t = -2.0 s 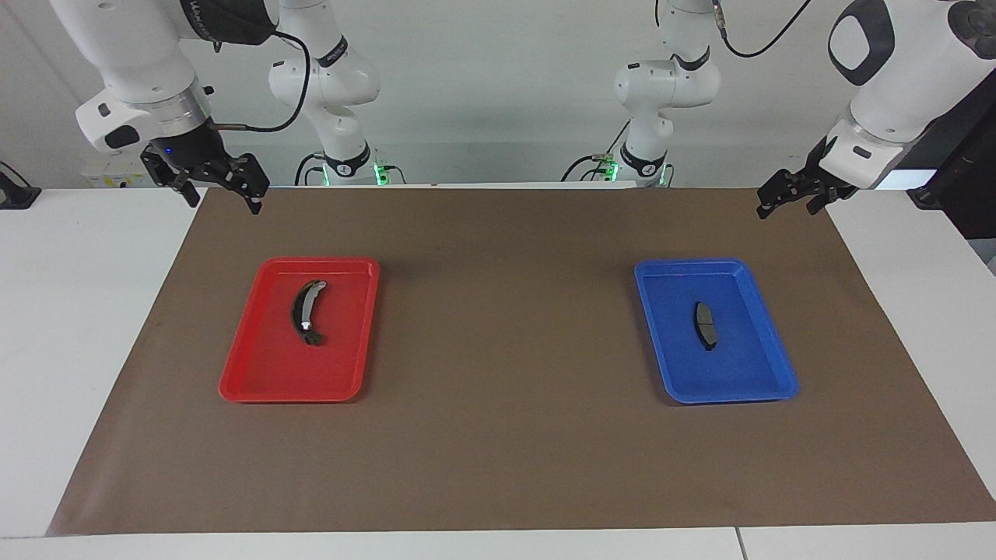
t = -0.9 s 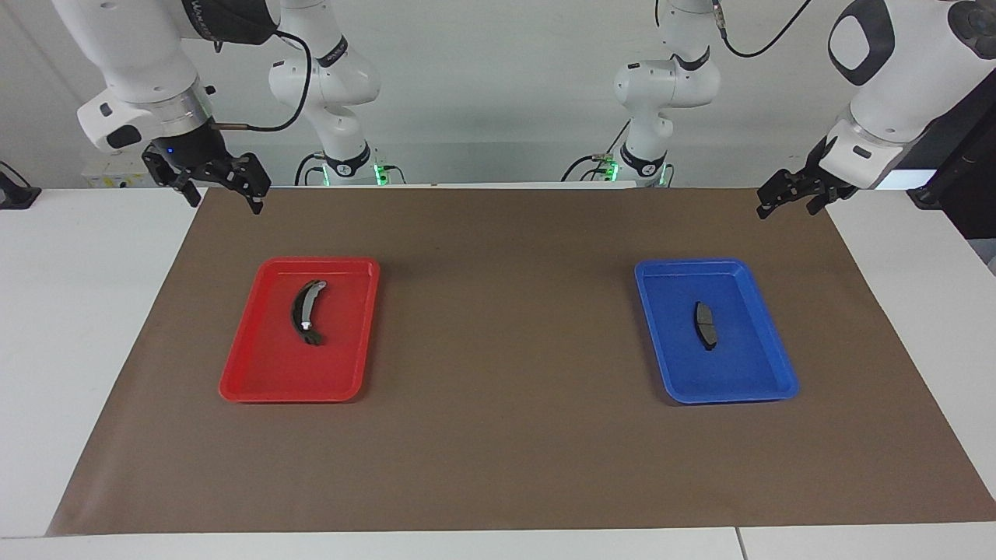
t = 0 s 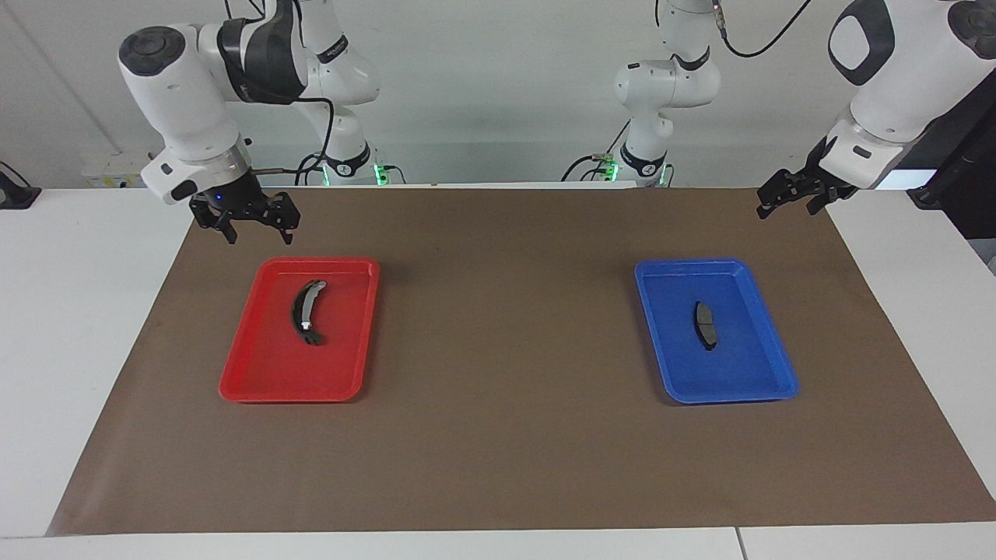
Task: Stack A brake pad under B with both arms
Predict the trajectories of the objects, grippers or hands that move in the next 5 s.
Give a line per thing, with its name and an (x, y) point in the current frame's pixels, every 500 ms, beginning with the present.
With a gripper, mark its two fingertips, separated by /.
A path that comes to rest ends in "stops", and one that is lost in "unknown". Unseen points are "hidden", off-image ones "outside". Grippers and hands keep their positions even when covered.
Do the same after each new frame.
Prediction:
curved brake shoe with silver rib: (308, 313) (308, 313) (308, 313) (308, 313) (308, 313) (307, 312) (300, 310) (293, 307) (293, 306) (290, 302) (269, 260)
small dark flat brake pad: (705, 325) (705, 325) (705, 325) (705, 325) (705, 325) (705, 325) (705, 325) (705, 328) (706, 330) (669, 326) (580, 312)
robot's left gripper: (768, 212)/(815, 207) (768, 212)/(815, 207) (768, 212)/(815, 207) (766, 211)/(813, 206) (742, 239)/(789, 236) (694, 296)/(736, 295) (680, 323)/(718, 321) (689, 324)/(712, 324) (698, 323)/(715, 323) (665, 317)/(683, 319) (569, 302)/(587, 305)
robot's right gripper: (232, 239)/(285, 240) (268, 286)/(313, 285) (275, 304)/(318, 302) (279, 313)/(321, 311) (289, 316)/(315, 314) (293, 316)/(312, 315) (291, 316)/(310, 315) (279, 309)/(299, 308) (278, 307)/(299, 306) (277, 306)/(297, 305) (260, 264)/(282, 263)

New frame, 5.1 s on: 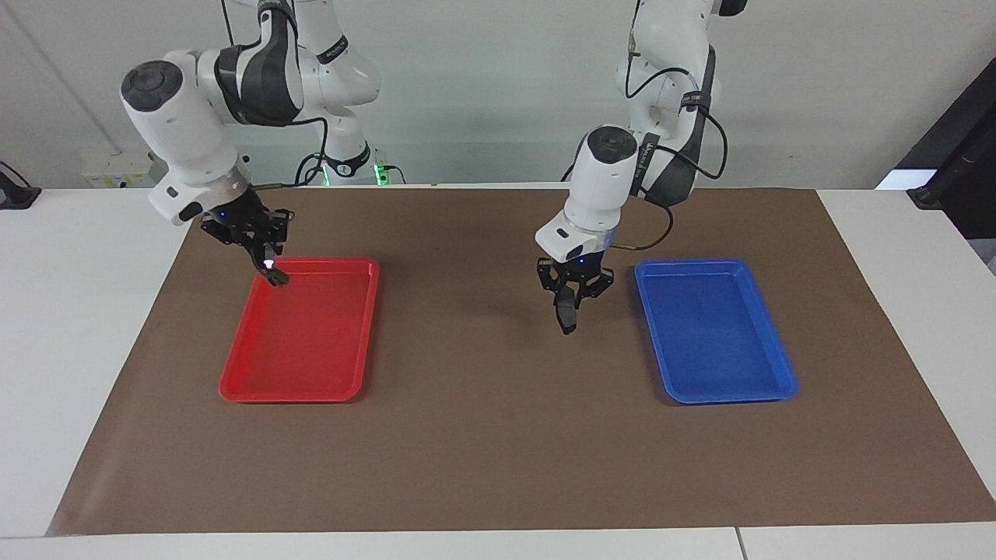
curved brake shoe with silver rib: (266, 254) (252, 234) (284, 245) (334, 271) (387, 293) (463, 315) (511, 328) (516, 331) stops
small dark flat brake pad: (566, 310) (531, 328) (523, 336) stops
robot's left gripper: (560, 302)/(578, 305) (525, 321)/(542, 324) (515, 328)/(532, 331) (513, 328)/(551, 334) (569, 315)/(616, 317) (678, 289)/(729, 294) (750, 246)/(803, 252) (763, 217)/(815, 222) stops
robot's right gripper: (256, 255)/(278, 254) (241, 230)/(264, 229) (267, 240)/(290, 240) (311, 267)/(333, 267) (374, 290)/(395, 293) (461, 311)/(480, 315) (494, 328)/(513, 331) (496, 331)/(515, 334) (502, 330)/(521, 332) (503, 333)/(521, 335) (494, 328)/(529, 333)

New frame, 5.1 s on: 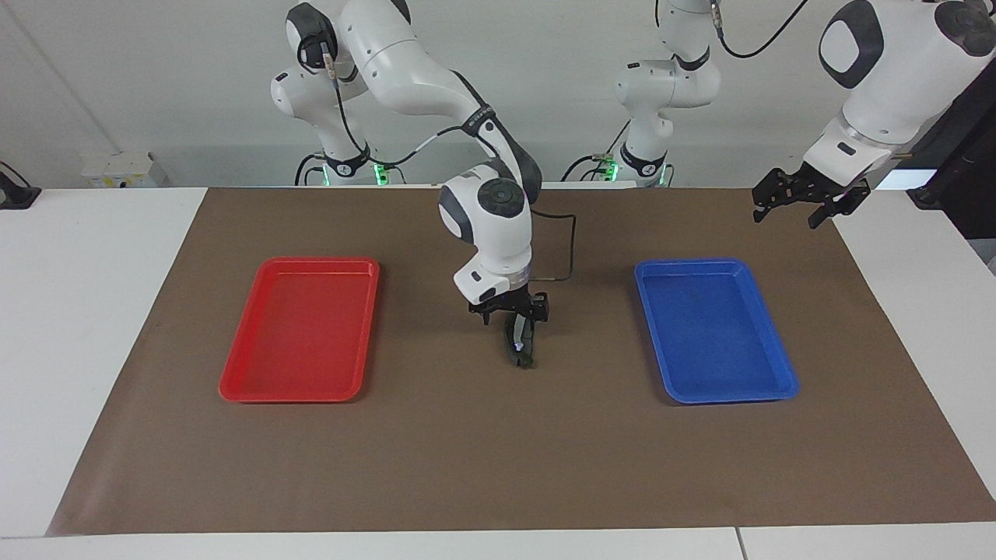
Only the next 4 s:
robot's right gripper: (488, 324)/(530, 330) (403, 302)/(451, 311) (263, 245)/(318, 253) (214, 207)/(270, 213) (206, 200)/(260, 207) stops

